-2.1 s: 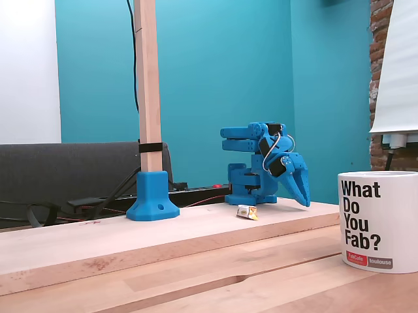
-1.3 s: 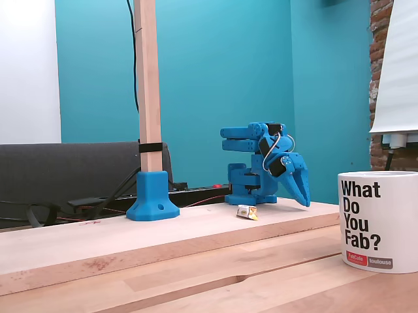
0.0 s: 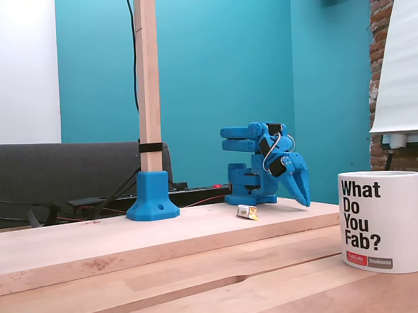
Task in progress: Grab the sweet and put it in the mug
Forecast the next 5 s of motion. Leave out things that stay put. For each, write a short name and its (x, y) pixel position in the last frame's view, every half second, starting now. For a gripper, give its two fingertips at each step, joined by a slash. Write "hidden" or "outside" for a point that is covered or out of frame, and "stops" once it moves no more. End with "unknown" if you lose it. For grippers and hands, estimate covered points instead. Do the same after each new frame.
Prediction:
blue robot gripper: (306, 205)/(309, 206) (315, 169)/(317, 170) (290, 166)/(293, 166) (271, 163)/(273, 163) (264, 163)/(267, 163) (264, 158)/(267, 158) (257, 159)/(260, 160) (245, 173)/(249, 173) (248, 177)/(251, 178) (238, 177)/(242, 179) (236, 187)/(239, 188)

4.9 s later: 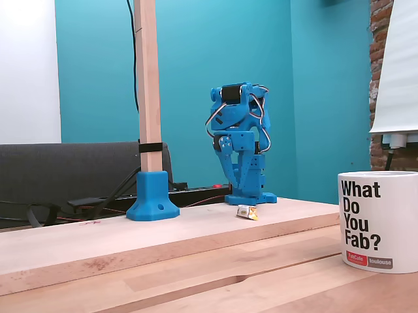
blue robot gripper: (236, 187)/(240, 188) (233, 185)/(236, 186) (239, 184)/(242, 185) (243, 190)/(246, 191) (216, 194)/(248, 196) (208, 196)/(249, 199) (209, 200)/(250, 204) (211, 203)/(252, 207) (214, 206)/(255, 210) (217, 209)/(258, 213) (217, 211)/(258, 215)

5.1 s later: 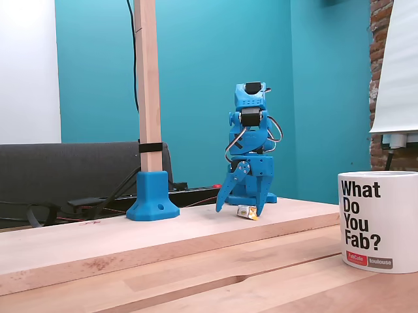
white and yellow wrapped sweet: (247, 212) (247, 212) (252, 212) (253, 212) (270, 168) (288, 125) (305, 106) (312, 100) (336, 108) (355, 112) (365, 124)
blue robot gripper: (217, 212)/(258, 216) (218, 212)/(258, 216) (244, 217)/(259, 216) (245, 217)/(259, 216) (263, 171)/(277, 169) (281, 125)/(296, 123) (298, 108)/(312, 107) (304, 103)/(320, 106) (328, 109)/(345, 112) (348, 113)/(364, 116) (357, 124)/(374, 128)

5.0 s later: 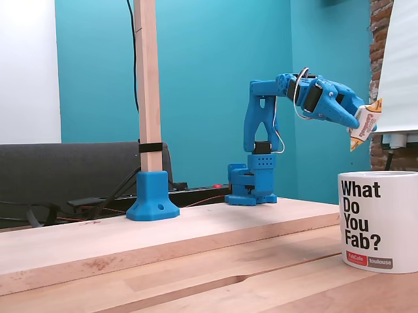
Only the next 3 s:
white and yellow wrapped sweet: (366, 125) (382, 123) hidden hidden hidden hidden hidden
blue robot gripper: (357, 125)/(375, 128) (375, 123)/(391, 126) (366, 119)/(393, 125) (345, 142)/(365, 147) (322, 169)/(332, 172) (305, 193)/(308, 194) (304, 208)/(306, 209)

